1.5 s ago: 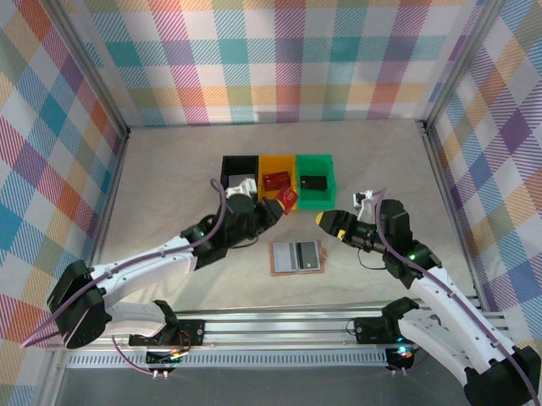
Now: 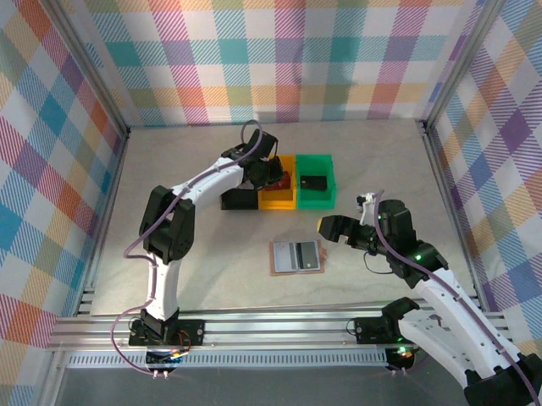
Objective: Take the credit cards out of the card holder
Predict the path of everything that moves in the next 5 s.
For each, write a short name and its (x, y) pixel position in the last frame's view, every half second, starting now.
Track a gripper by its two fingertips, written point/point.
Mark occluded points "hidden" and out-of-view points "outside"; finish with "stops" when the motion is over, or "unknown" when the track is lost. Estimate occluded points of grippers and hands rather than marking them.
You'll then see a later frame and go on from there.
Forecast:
robot's left gripper: (277, 178)/(278, 178) (279, 177)/(279, 177) (277, 177)/(278, 177) (272, 181)/(278, 178) (267, 176)/(276, 171) (263, 168)/(273, 164) (252, 180)/(273, 173) (276, 233)/(300, 228) (287, 248)/(307, 241) (295, 252)/(308, 247) (295, 251)/(306, 247)
robot's right gripper: (319, 224)/(340, 229) (317, 224)/(337, 229) (317, 225)/(337, 229) (316, 225)/(336, 230) (316, 225)/(336, 230) (316, 225)/(336, 230) (314, 229)/(335, 236) (317, 242)/(331, 247) (320, 250)/(327, 253) (320, 250)/(324, 251) (320, 248)/(322, 249)

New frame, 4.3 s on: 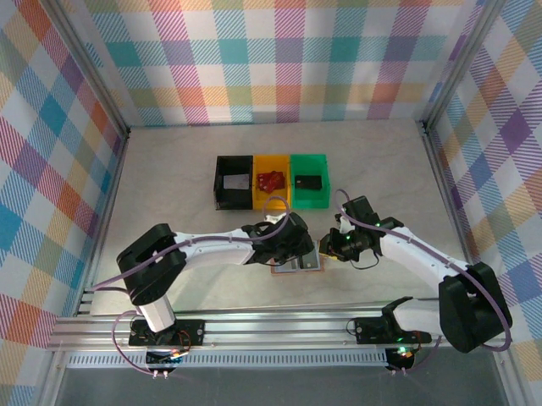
robot's left gripper: (294, 252)/(308, 246) (294, 252)/(306, 246) (295, 253)/(304, 249) (295, 254)/(303, 251) (296, 254)/(302, 251) (293, 253)/(300, 250) (296, 252)/(302, 250) (297, 254)/(303, 252) (300, 253)/(305, 251) (295, 253)/(303, 251) (305, 250)/(314, 246)

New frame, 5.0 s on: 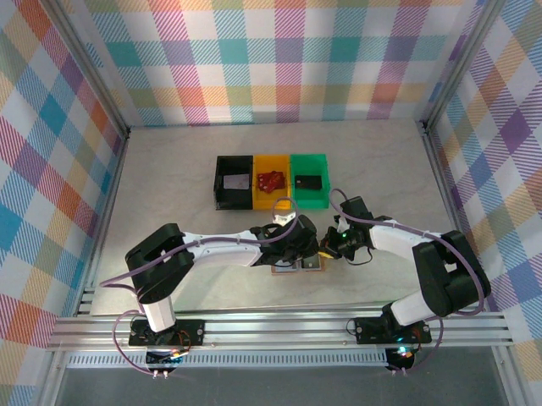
robot's left gripper: (305, 250)/(314, 246) (302, 254)/(309, 252) (301, 256)/(307, 255) (299, 255)/(305, 255) (297, 255)/(304, 255) (297, 254)/(303, 254) stops

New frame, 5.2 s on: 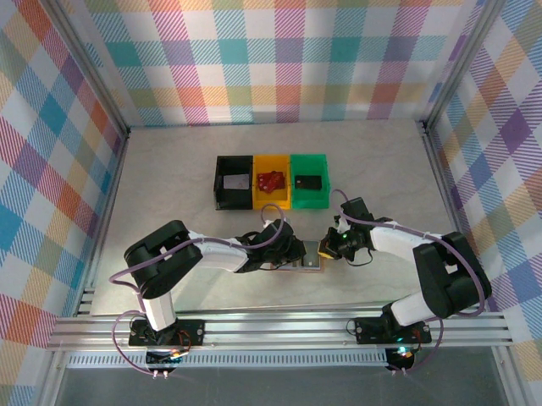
robot's left gripper: (301, 251)/(304, 250) (301, 251)/(303, 250) (303, 251)/(304, 250) (302, 251)/(302, 251) (299, 250)/(300, 250) (292, 252)/(292, 252) (292, 253)/(293, 253) (294, 252)/(294, 252) (295, 252)/(296, 251) (296, 253)/(300, 251) (300, 253)/(301, 253)
robot's right gripper: (320, 253)/(320, 253) (320, 252)/(320, 252) (320, 253)/(320, 253) (320, 252)/(320, 252) (320, 252)/(320, 252) (319, 253)/(319, 253) (312, 251)/(312, 251) (310, 253)/(310, 253) stops

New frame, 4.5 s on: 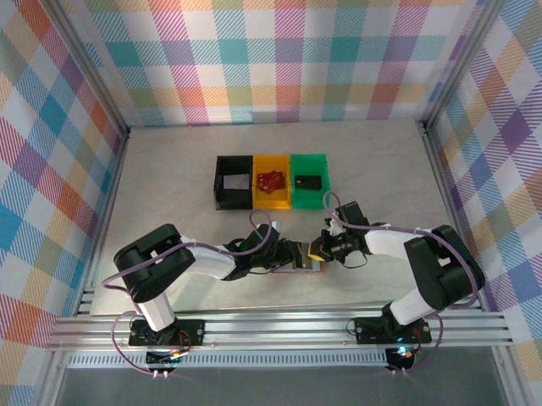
black credit card: (303, 255) (301, 255) (294, 252) (281, 247) (277, 251) (279, 261) (280, 266) (279, 269) (279, 271) (282, 263) (287, 253)
robot's left gripper: (296, 253)/(300, 251) (300, 253)/(301, 253) (293, 248)/(293, 248) (277, 234)/(277, 234) (270, 254)/(270, 254) (277, 256)/(278, 257) (279, 260)/(280, 261) (279, 262)/(280, 262) (278, 265)/(279, 265) (277, 266)/(278, 266) (261, 238)/(268, 242)
robot's right gripper: (309, 254)/(309, 254) (309, 254)/(309, 254) (309, 255)/(309, 255) (314, 249)/(314, 249) (303, 239)/(314, 242) (293, 255)/(299, 252) (291, 259)/(295, 256) (290, 262)/(293, 259) (289, 265)/(290, 263) (289, 266)/(289, 266) (293, 261)/(293, 261)

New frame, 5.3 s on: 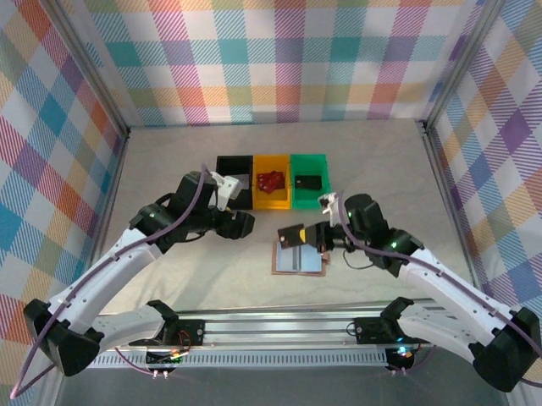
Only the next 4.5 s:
black credit card: (292, 236) (314, 194) (309, 184) (306, 176) (305, 178) (305, 179) (306, 180) stops
robot's left gripper: (230, 211)/(251, 220) (187, 199)/(222, 203) (182, 198)/(218, 201) stops
robot's right gripper: (302, 233)/(302, 233) (321, 192)/(321, 192) (317, 179)/(317, 179) (310, 169)/(310, 169) (309, 173)/(309, 173) (310, 173)/(310, 173) (308, 176)/(308, 176) (309, 178)/(311, 179) (309, 174)/(315, 176) (311, 163)/(319, 166)

